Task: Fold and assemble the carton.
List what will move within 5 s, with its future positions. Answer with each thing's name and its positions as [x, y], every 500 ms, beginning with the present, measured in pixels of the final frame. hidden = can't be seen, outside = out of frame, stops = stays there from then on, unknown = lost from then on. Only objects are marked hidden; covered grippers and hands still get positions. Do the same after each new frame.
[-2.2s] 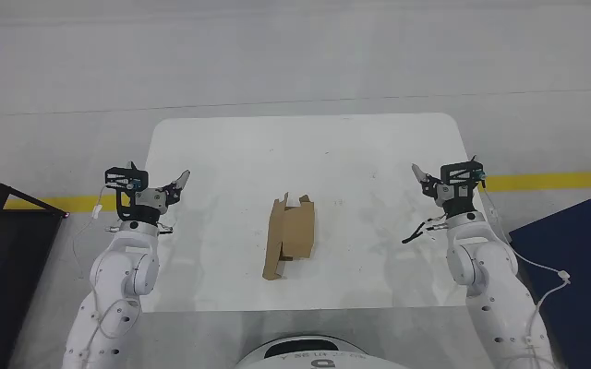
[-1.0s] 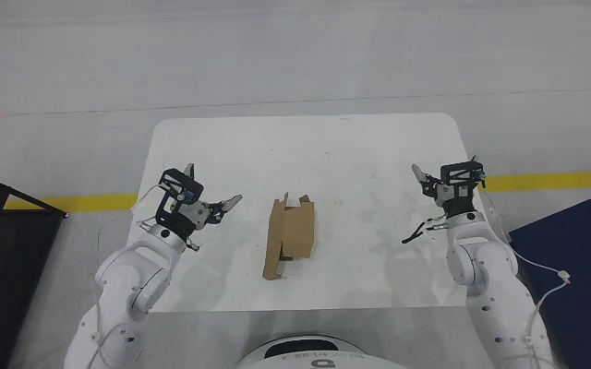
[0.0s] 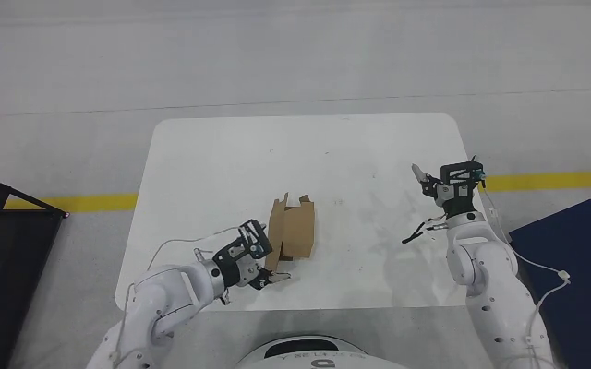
brown cardboard carton: [291, 232] [291, 232] [292, 230] [293, 224] [293, 223] [291, 222] [295, 214] [300, 204] [299, 207] [295, 213] [299, 244]
robot's left gripper: [272, 252] [274, 247] [264, 238] [253, 220] [254, 223] [256, 220] [262, 204] [265, 196] [253, 209] [256, 205] [264, 227]

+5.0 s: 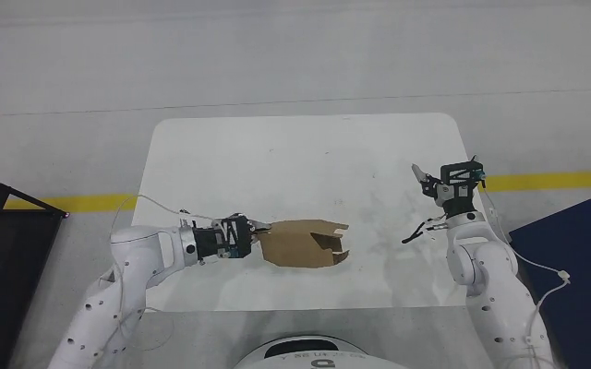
brown cardboard carton: [299, 244] [301, 230] [303, 216] [307, 212] [312, 221] [317, 230] [316, 231] [316, 233] [317, 241] stops
robot's left gripper: [264, 227] [266, 211] [265, 203] [267, 204] [275, 207] [283, 216] [283, 213] [286, 214] [288, 218] [289, 229] [283, 220]
robot's right gripper: [440, 165] [440, 165] [436, 164] [413, 178] [409, 201] [404, 195] [373, 197] [364, 206] [354, 210] [347, 213] [356, 208]

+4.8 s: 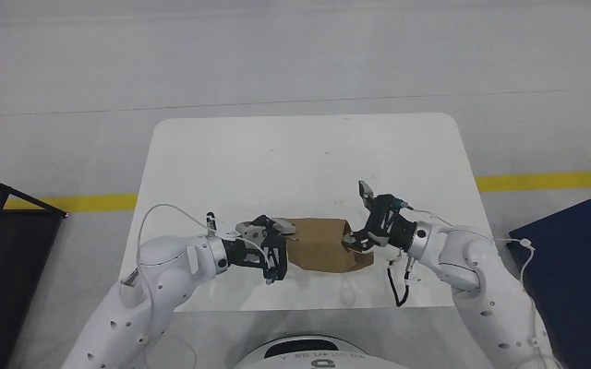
brown cardboard carton: [319, 244] [318, 236] [318, 233] [317, 230] [316, 226] [316, 222] [315, 222] [313, 225] [311, 224] [311, 227] [312, 231]
robot's left gripper: [288, 228] [282, 219] [283, 217] [282, 214] [277, 208] [280, 207] [279, 206] [280, 207] [280, 210] [270, 198] [278, 206]
robot's right gripper: [345, 213] [378, 197] [362, 213] [352, 211] [395, 190] [375, 194] [365, 198] [358, 204] [354, 205] [386, 196] [377, 221]

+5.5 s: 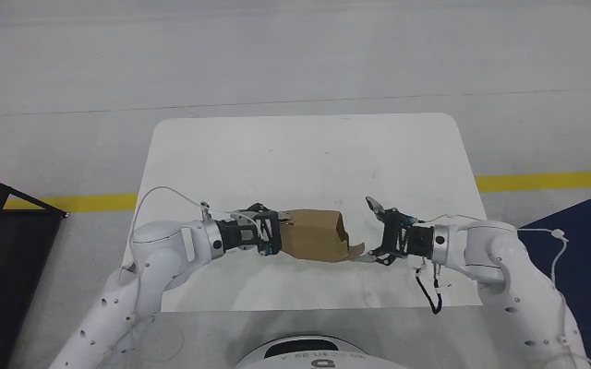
robot's right gripper: [360, 232] [351, 242] [345, 248] [344, 249] [344, 248] [355, 242] [356, 244] [347, 252] [341, 254] [340, 249] [342, 239]

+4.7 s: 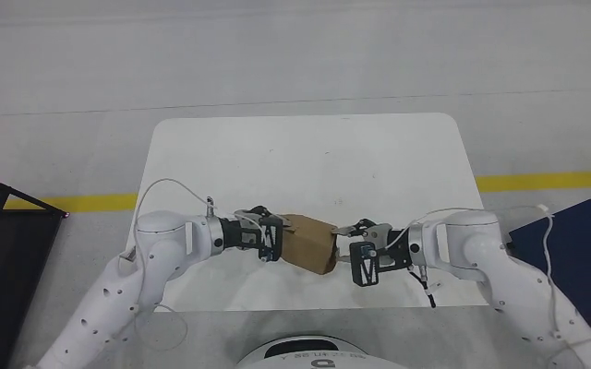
brown cardboard carton: [307, 244] [306, 235] [304, 227] [307, 234] [309, 241] [307, 243] [304, 241] [304, 233] stops
robot's left gripper: [283, 222] [278, 211] [270, 201] [279, 215] [282, 220] [282, 219] [281, 217] [276, 212] stops
robot's right gripper: [340, 244] [346, 234] [365, 228] [355, 235] [345, 243] [339, 243] [338, 239] [353, 217] [362, 204] [353, 209] [345, 210]

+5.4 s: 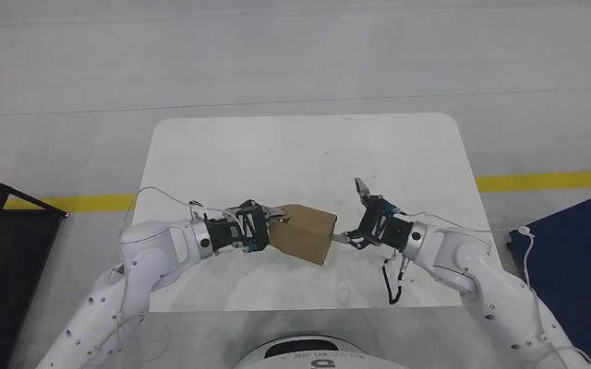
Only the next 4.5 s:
brown cardboard carton: [302, 233] [301, 233] [302, 229] [303, 224] [301, 219] [299, 208] [299, 197] [298, 193] [295, 189] [295, 183]
robot's left gripper: [278, 213] [278, 214] [276, 209] [275, 207] [275, 205] [270, 193] [273, 190] [274, 190] [268, 184] [263, 178]
robot's right gripper: [341, 212] [336, 211] [344, 207] [349, 205] [353, 201] [349, 200] [335, 207] [322, 208] [326, 205] [347, 192]

